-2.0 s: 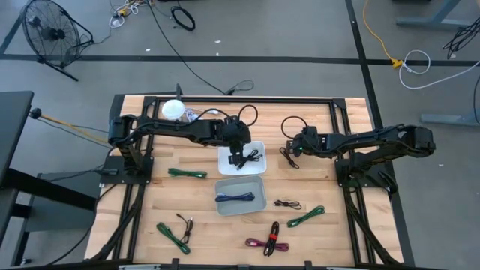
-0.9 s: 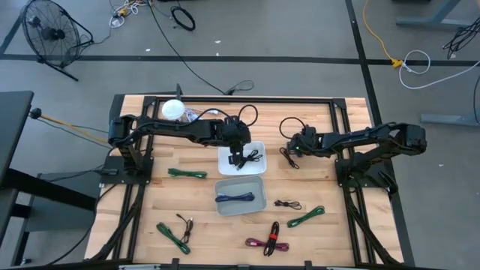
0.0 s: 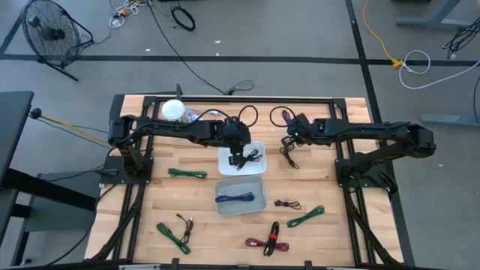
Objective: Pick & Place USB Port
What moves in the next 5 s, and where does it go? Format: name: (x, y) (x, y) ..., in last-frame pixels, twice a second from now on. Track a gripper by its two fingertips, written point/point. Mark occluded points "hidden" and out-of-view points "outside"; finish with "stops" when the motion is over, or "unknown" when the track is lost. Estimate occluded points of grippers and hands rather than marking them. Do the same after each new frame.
navy blue cable bundle: (294, 127) (280, 146) (269, 182) (250, 193) (239, 200) (241, 200) stops
robot's left gripper: (244, 139)/(245, 145) (244, 144)/(244, 150) (244, 144)/(244, 150) (244, 144)/(244, 150) (244, 145)/(244, 151) (244, 145)/(244, 151) (244, 145)/(244, 151) (244, 145)/(244, 151) (239, 144)/(239, 150) (234, 142)/(234, 148) (234, 140)/(234, 146)
robot's right gripper: (293, 133)/(293, 133) (284, 153)/(284, 153) (273, 185)/(273, 185) (254, 206)/(254, 206) (249, 197)/(249, 197) (250, 194)/(251, 193) (250, 199)/(250, 192) (251, 187)/(252, 180) (272, 152)/(275, 147) (283, 155)/(289, 148) (285, 155)/(292, 148)

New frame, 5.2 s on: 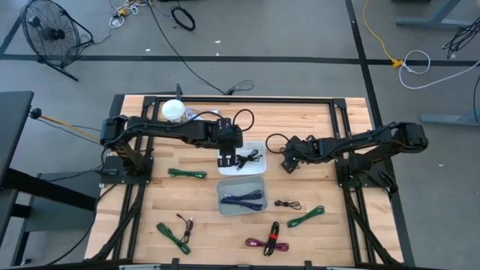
black USB cable: (289, 158) (289, 158) (284, 153) (279, 148) (266, 152) (253, 156) (248, 159) stops
robot's left gripper: (234, 140)/(234, 146) (235, 140)/(236, 146) (236, 140)/(236, 146) (236, 140)/(236, 146) (235, 136)/(235, 142) (233, 131)/(234, 137) stops
robot's right gripper: (287, 157)/(294, 149) (285, 162)/(292, 155) (289, 159)/(289, 159) (280, 149)/(281, 149) (266, 143)/(266, 143) (256, 159)/(256, 159) (257, 159)/(257, 159) (259, 156)/(259, 156) (254, 156)/(254, 156) (245, 160)/(245, 160) (245, 161)/(245, 159)

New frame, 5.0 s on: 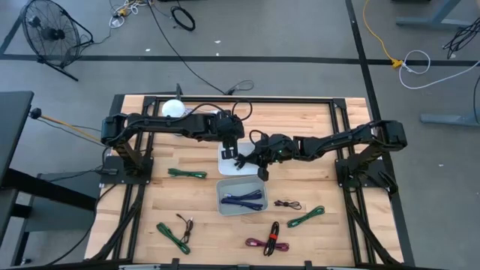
robot's right gripper: (245, 161)/(245, 159) (246, 163)/(246, 157) (271, 170)/(271, 166) (295, 198)/(295, 195) (307, 207)/(308, 204) (305, 210)/(306, 207) (291, 210)/(293, 201) (283, 206)/(284, 198) (284, 208)/(285, 200) (285, 203)/(285, 202) (285, 187)/(285, 186)

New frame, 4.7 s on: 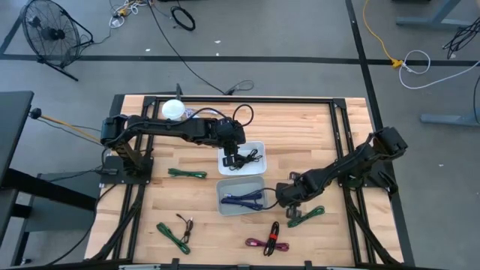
black USB cable: (288, 202) hidden hidden (242, 160) stops
robot's left gripper: (238, 141)/(239, 147) (238, 141)/(239, 147) (238, 139)/(239, 145) (237, 136)/(238, 142) (237, 136)/(238, 142) (235, 137)/(236, 143) (227, 147)/(227, 153) (204, 164)/(204, 171) (187, 170)/(187, 176) (193, 171)/(193, 177) (194, 171)/(194, 172)
robot's right gripper: (288, 201)/(288, 200) (278, 174)/(278, 173) (251, 158)/(251, 157) (244, 158)/(244, 157) (242, 156)/(242, 155) (244, 159)/(244, 151) (260, 145)/(261, 139) (266, 141)/(268, 135) stops

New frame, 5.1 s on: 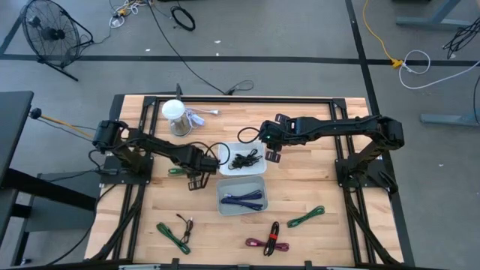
green cable bundle: (188, 171) (191, 173) (220, 184) (234, 189) (242, 193) (252, 195) (258, 195) stops
robot's left gripper: (195, 171)/(195, 171) (199, 171)/(199, 171) (226, 187)/(226, 187) (245, 193)/(245, 193) (248, 193)/(249, 194) (246, 188)/(246, 192) (249, 183)/(250, 188) (256, 189)/(256, 194) (260, 189)/(260, 197) (262, 186)/(261, 194) (262, 192)/(262, 198)
robot's right gripper: (268, 142)/(270, 137) (269, 142)/(270, 136) (272, 131)/(274, 126) (278, 124)/(280, 119) (280, 122)/(282, 117) stops

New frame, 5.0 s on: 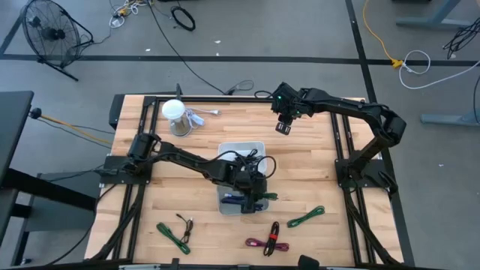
green cable bundle: (258, 195) (258, 193) (241, 192) (239, 195) (237, 198) (238, 196) stops
robot's left gripper: (262, 192)/(262, 198) (261, 194)/(261, 194) (243, 192)/(243, 193) (240, 193)/(240, 193) (238, 195)/(238, 198) (245, 183)/(245, 188) (257, 180)/(257, 184) (263, 180)/(263, 184) (251, 183)/(250, 187) (207, 194)/(208, 198) (191, 213)/(194, 215)

